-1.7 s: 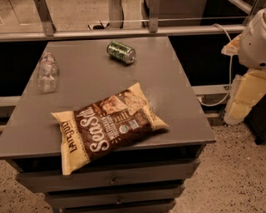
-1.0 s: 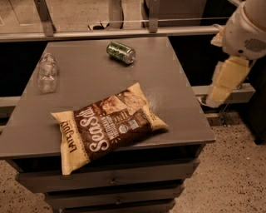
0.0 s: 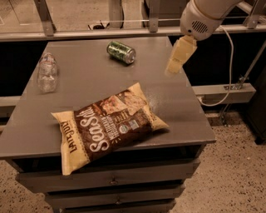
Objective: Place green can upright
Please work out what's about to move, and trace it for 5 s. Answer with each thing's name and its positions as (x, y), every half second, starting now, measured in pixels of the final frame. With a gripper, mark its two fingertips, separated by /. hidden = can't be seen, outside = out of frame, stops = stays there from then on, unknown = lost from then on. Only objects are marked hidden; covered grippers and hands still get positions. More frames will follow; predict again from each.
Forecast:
robot gripper: (170, 74)/(183, 30) (140, 60)/(159, 27) (119, 52)/(140, 26) (106, 48)/(127, 27) (102, 49)/(123, 30) (101, 51)/(122, 34) (100, 56)/(122, 38) (100, 60)/(122, 42) (99, 64)/(123, 45) (101, 64)/(121, 47) (103, 65)/(120, 49)

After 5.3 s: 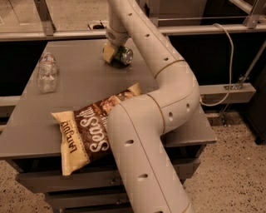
green can: (118, 54) (126, 46) (138, 36) (151, 29) (161, 28) (165, 29) (166, 32) (163, 34) (161, 35) (160, 38) (161, 44)
robot gripper: (107, 62)/(118, 50) (115, 53)/(125, 41) (126, 41)/(135, 31) (137, 31)/(146, 23) (147, 27)/(155, 20) (152, 28)/(159, 21) (153, 30)/(159, 22) (151, 34)/(158, 24) (148, 35)/(156, 24) (149, 38)/(156, 28) (151, 44)/(158, 33)

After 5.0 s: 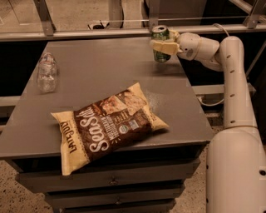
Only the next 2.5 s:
green can: (161, 44) (160, 49) (162, 52) stops
robot gripper: (151, 44)/(158, 33) (151, 48)/(159, 38) (153, 51)/(161, 41) (158, 57)/(166, 40) (170, 62)/(177, 35) (180, 62)/(186, 31)

